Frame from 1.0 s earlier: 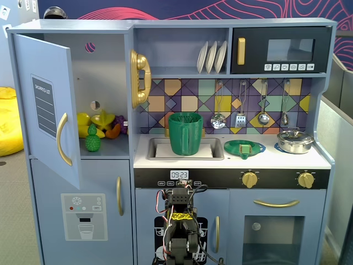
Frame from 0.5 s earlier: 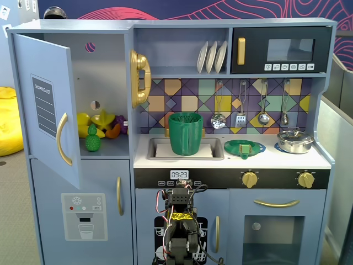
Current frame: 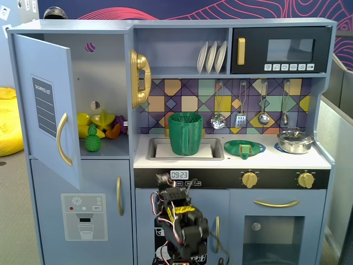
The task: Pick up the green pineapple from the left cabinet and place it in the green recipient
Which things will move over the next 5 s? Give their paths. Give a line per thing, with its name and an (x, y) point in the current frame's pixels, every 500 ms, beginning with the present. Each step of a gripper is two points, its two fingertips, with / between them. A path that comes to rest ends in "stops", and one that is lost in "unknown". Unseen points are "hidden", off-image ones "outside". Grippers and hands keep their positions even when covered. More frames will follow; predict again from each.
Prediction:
green toy pineapple: (93, 139) (93, 139) (93, 139) (93, 139) (93, 139) (94, 138) (111, 135) (139, 132) hidden hidden hidden
gripper: (169, 225)/(169, 225) (129, 157)/(127, 146) (115, 133)/(115, 116) (107, 134)/(105, 118) (103, 135)/(100, 120) (96, 132)/(93, 119) (101, 132)/(99, 128) (135, 126)/(133, 121) (182, 107)/(181, 101) (191, 104)/(190, 99) (188, 102)/(185, 88)

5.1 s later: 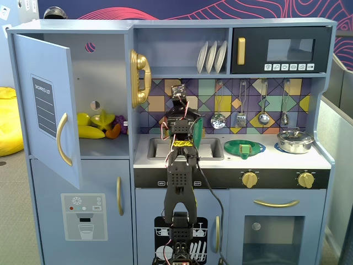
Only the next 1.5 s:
gripper: (186, 104)/(184, 90) (188, 142)/(186, 129) (189, 220)/(189, 219) (186, 233)/(187, 233)

